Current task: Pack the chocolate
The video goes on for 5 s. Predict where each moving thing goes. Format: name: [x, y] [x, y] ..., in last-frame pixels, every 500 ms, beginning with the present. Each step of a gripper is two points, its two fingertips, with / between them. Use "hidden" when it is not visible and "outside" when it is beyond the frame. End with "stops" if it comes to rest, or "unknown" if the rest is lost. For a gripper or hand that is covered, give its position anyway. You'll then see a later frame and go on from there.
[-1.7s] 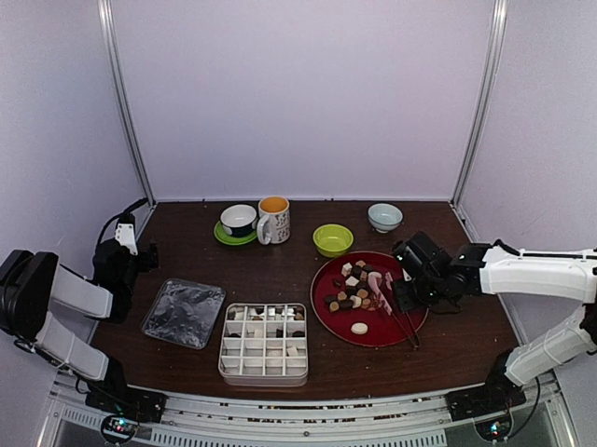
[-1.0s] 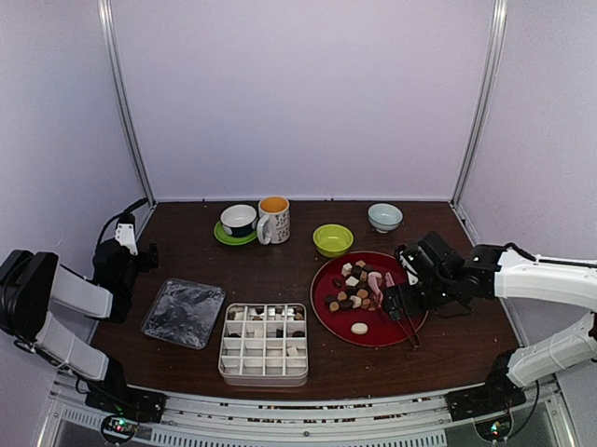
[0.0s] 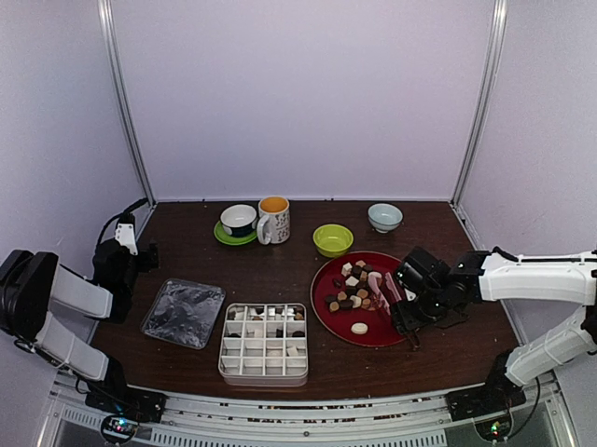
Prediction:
pink-tipped tongs: [392, 305] [392, 305] [392, 305] [387, 302] [358, 308] [302, 341] [306, 324] [325, 249] [302, 313] [291, 338] [295, 340]
robot's right gripper: [393, 325]/[418, 316] [390, 321]/[409, 315] [395, 323]/[404, 320] [397, 314]/[403, 312] [363, 322]/[366, 319] [318, 360]/[320, 356] [327, 342]/[329, 339] [336, 261]/[338, 259] [311, 335]/[312, 332] [311, 344]/[312, 342] [310, 348]/[314, 341]

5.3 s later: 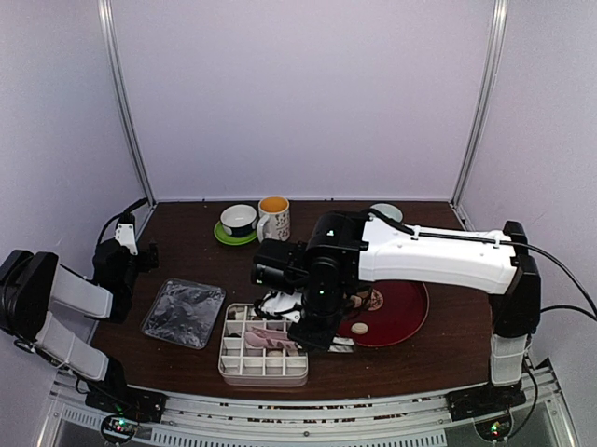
pink-tipped tongs: [295, 341] [303, 326] [311, 311] [329, 282] [353, 272] [378, 261] [393, 267] [396, 274] [396, 297] [400, 312] [403, 316]
robot's right gripper: [309, 351]/[314, 340] [309, 348]/[314, 338] [323, 318]/[327, 311] [325, 274]/[328, 270] [347, 248]/[351, 246] [383, 268]/[387, 266] [404, 282]/[407, 281] [405, 284]/[408, 283] [402, 310]/[405, 309] [410, 322]/[413, 320] [413, 330]/[416, 328]

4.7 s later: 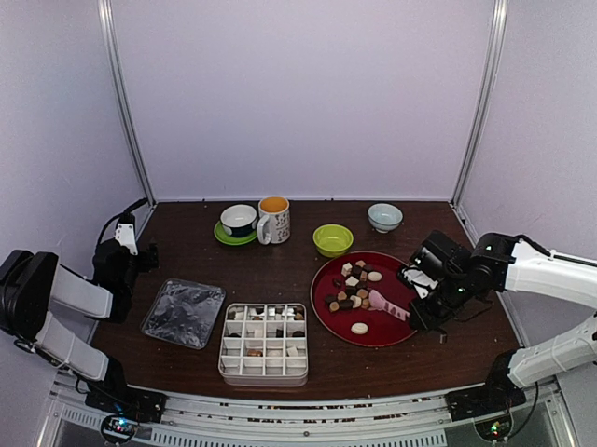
pink-tipped tongs: [403, 314] [404, 318] [405, 324] [403, 326] [400, 323] [397, 319] [393, 314] [388, 307] [387, 306] [389, 306] [392, 305]
robot's right gripper: [412, 325]/[415, 324] [412, 332]/[417, 329] [411, 337]/[417, 333] [410, 338]/[419, 333] [407, 332]/[416, 327] [406, 331]/[415, 325] [402, 328]/[412, 322] [397, 318]/[405, 313] [397, 316]/[405, 310] [399, 320]/[408, 314] [403, 317]/[408, 313]

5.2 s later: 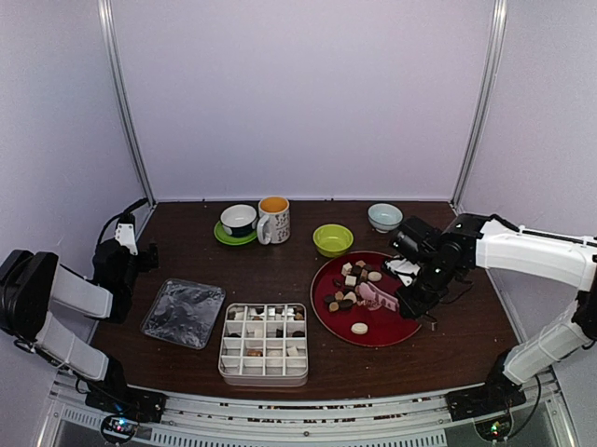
pink-tipped tongs: [394, 304] [395, 297] [370, 303] [342, 311] [306, 325] [299, 327] [294, 323] [289, 320] [285, 314] [281, 301] [283, 320]
robot's right gripper: [403, 314]/[409, 311] [403, 309]/[408, 306] [396, 306]/[400, 303] [355, 323]/[358, 319] [319, 342]/[321, 339] [312, 338]/[314, 334] [289, 298]/[291, 296] [284, 313]/[286, 311] [299, 314]/[301, 312] [297, 317]/[299, 314] [299, 327]/[301, 324]

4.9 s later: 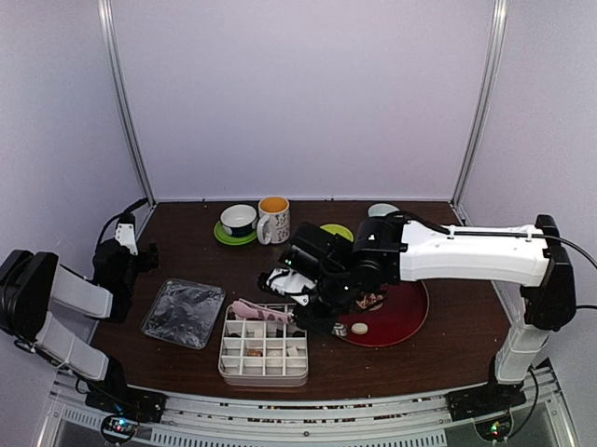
pink-tipped tongs: [284, 318] [279, 337] [275, 344] [270, 345] [268, 345] [268, 346] [269, 327] [288, 311] [343, 312] [380, 314] [384, 313]
robot's right gripper: [300, 326]/[301, 323] [295, 344]/[296, 341] [291, 352]/[292, 349] [283, 352]/[284, 348] [282, 354]/[285, 345] [280, 354]/[284, 343] [277, 347]/[281, 335] [292, 301]/[299, 290] [370, 321]/[377, 312] [393, 327]/[400, 321] [394, 326]/[402, 320]

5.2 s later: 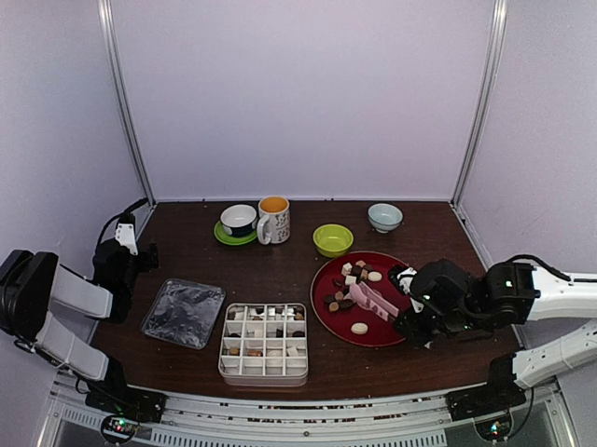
pink-tipped tongs: [386, 312] [385, 314] [381, 314] [381, 320] [381, 326] [382, 331] [387, 329] [392, 324] [392, 340] [392, 349] [392, 350]
robot's right gripper: [394, 326]/[403, 320] [393, 330]/[401, 323] [390, 327]/[398, 321] [392, 332]/[401, 326] [389, 338]/[397, 333] [392, 343]/[400, 337] [391, 339]/[399, 332] [403, 332]/[413, 324] [403, 341]/[413, 332] [397, 347]/[411, 335] [394, 363]/[416, 348]

